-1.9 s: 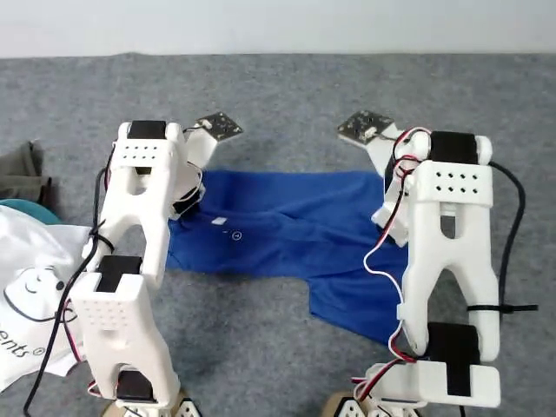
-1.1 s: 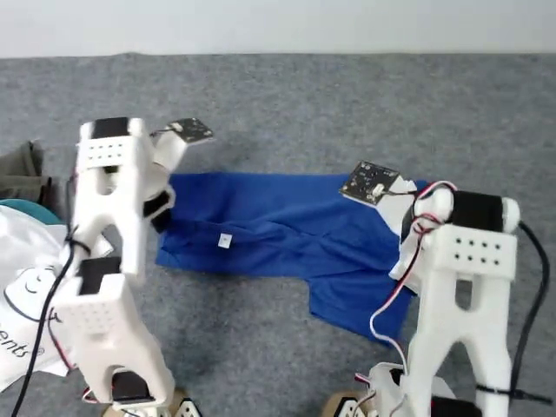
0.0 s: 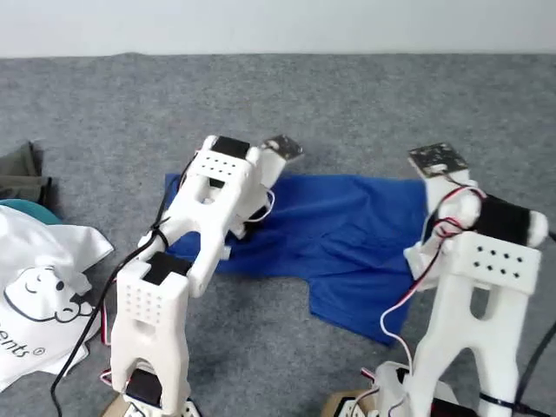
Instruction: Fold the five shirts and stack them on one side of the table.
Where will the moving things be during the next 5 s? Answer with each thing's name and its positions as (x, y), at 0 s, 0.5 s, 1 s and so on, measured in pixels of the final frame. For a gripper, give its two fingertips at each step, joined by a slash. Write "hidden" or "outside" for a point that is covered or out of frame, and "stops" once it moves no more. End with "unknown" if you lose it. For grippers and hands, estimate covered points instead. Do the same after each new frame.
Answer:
left gripper: (246, 242)/(234, 236) (251, 240)/(239, 234) (275, 242)/(264, 235) (311, 246)/(301, 238) (340, 248)/(331, 240) (342, 249)/(334, 241) (348, 266)/(340, 257) (353, 276)/(344, 266) (360, 286)/(352, 276) (349, 279)/(336, 261) (349, 272)/(335, 256)
right gripper: (407, 268)/(416, 272) (414, 264)/(423, 268) (439, 267)/(447, 271) (474, 274)/(481, 280) (501, 279)/(507, 286) (487, 272)/(494, 279) (471, 262)/(479, 268) (471, 262)/(479, 268) (472, 262)/(479, 268) (469, 264)/(477, 270) (465, 268)/(473, 275)

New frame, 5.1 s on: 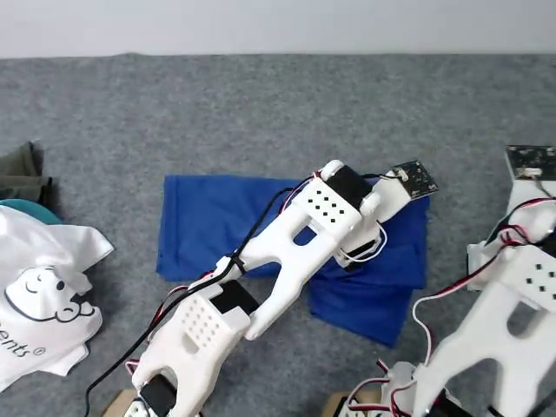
left gripper: (349, 271)/(336, 255) (346, 270)/(335, 261) (344, 272)/(334, 262) (342, 273)/(332, 264) (328, 264)/(319, 255) (326, 255)/(318, 247) (339, 302)/(331, 284) (342, 350)/(342, 326) (353, 346)/(351, 327) (364, 332)/(360, 319) (365, 326)/(361, 315)
right gripper: (464, 269)/(472, 275) (464, 269)/(472, 275) (464, 269)/(472, 275) (464, 269)/(472, 275) (464, 269)/(472, 275) (464, 269)/(472, 275) (478, 276)/(486, 282) (485, 281)/(493, 287) stops

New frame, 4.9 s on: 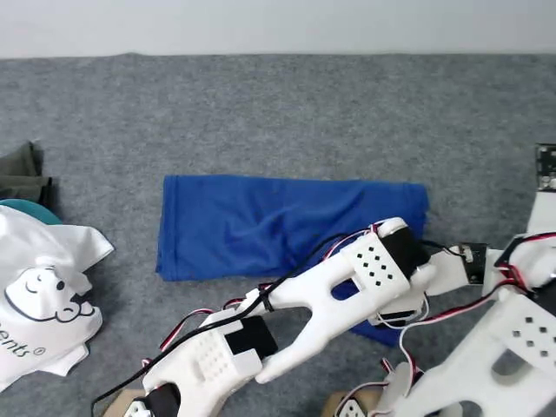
blue shirt: (310, 241) (309, 240) (303, 235) (297, 230) stops
left gripper: (367, 322)/(362, 312) (361, 332)/(357, 319) (368, 301)/(364, 295) (365, 278)/(361, 271) (367, 271)/(363, 264) (373, 282)/(369, 275) (357, 265)/(352, 258) (343, 250)/(338, 243) (357, 242)/(352, 235) (362, 240)/(357, 233) (366, 247)/(360, 240)
right gripper: (486, 281)/(493, 288) (481, 283)/(489, 289) (481, 283)/(489, 289) (481, 283)/(489, 289) (481, 283)/(489, 289) (480, 284)/(488, 290) (475, 288)/(483, 294) stops

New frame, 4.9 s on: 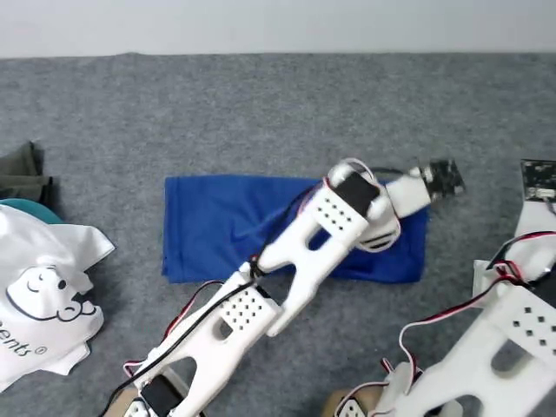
left gripper: (365, 245)/(360, 238) (368, 255)/(363, 248) (349, 262)/(344, 255) (320, 250)/(311, 242) (322, 256)/(312, 246) (317, 246)/(307, 238) (248, 233)/(238, 228) (152, 245)/(140, 244) (134, 266)/(121, 266) (168, 266)/(156, 264) (180, 252)/(168, 249)
right gripper: (475, 288)/(483, 294) (475, 288)/(483, 294) (475, 288)/(483, 294) (475, 288)/(483, 294) (475, 288)/(483, 294) (475, 288)/(483, 294) (428, 280)/(437, 284) (386, 267)/(396, 269) (396, 265)/(405, 267) (384, 259)/(393, 260) (379, 261)/(388, 261)

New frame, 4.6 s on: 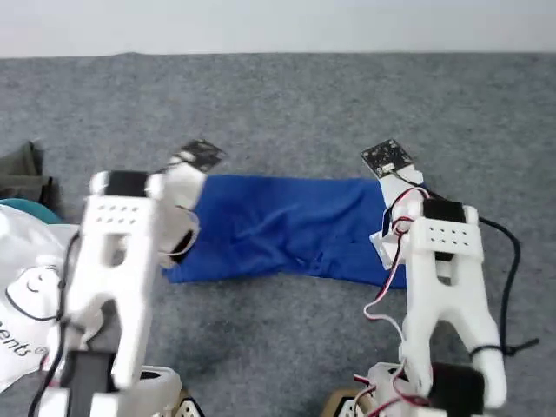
blue shirt: (296, 229) (296, 229) (296, 229) (296, 229) (296, 228) (296, 227) (295, 226) (295, 226) (295, 226) (301, 225) (321, 226)
left gripper: (177, 265)/(165, 262) (181, 249)/(169, 246) (184, 232)/(173, 229) (188, 215)/(178, 213) (193, 198)/(183, 196) (182, 176)/(172, 175) (177, 183)/(167, 178) (178, 209)/(166, 199) (178, 235)/(165, 219) (190, 203)/(181, 198) (253, 210)/(246, 206)
right gripper: (381, 258)/(389, 259) (379, 261)/(387, 262) (377, 264)/(385, 264) (375, 267)/(384, 267) (375, 267)/(384, 267) (374, 264)/(383, 264) (385, 267)/(394, 268) (404, 275)/(413, 278) (423, 283)/(432, 288) (467, 285)/(475, 290) (498, 306)/(505, 313)

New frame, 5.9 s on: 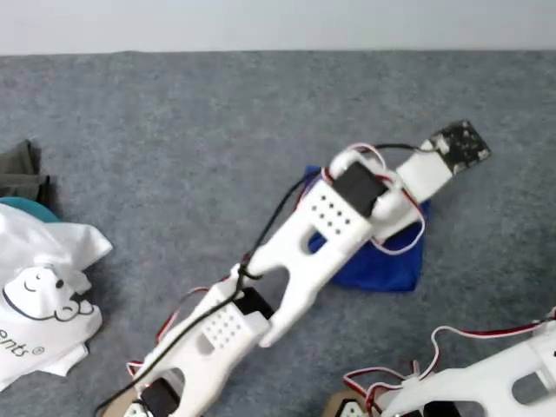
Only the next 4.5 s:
blue shirt: (363, 228) (367, 229) (367, 229) (367, 229) (367, 229) (367, 231) (367, 234) (366, 239) (361, 245) (361, 245)
left gripper: (391, 240)/(386, 233) (401, 244)/(394, 235) (377, 226)/(369, 217) (295, 231)/(285, 226) (200, 245)/(189, 243) (142, 255)/(130, 255) (140, 259)/(128, 259) (140, 262)/(128, 262) (142, 276)/(130, 276) (143, 277)/(131, 277)
right gripper: (548, 353)/(553, 361) (548, 352)/(553, 361) (519, 328)/(525, 336) (462, 287)/(469, 292) (400, 243)/(408, 244) (370, 233)/(379, 232) (376, 261)/(385, 261) (334, 254)/(343, 251) (301, 275)/(309, 271) (319, 242)/(328, 238)

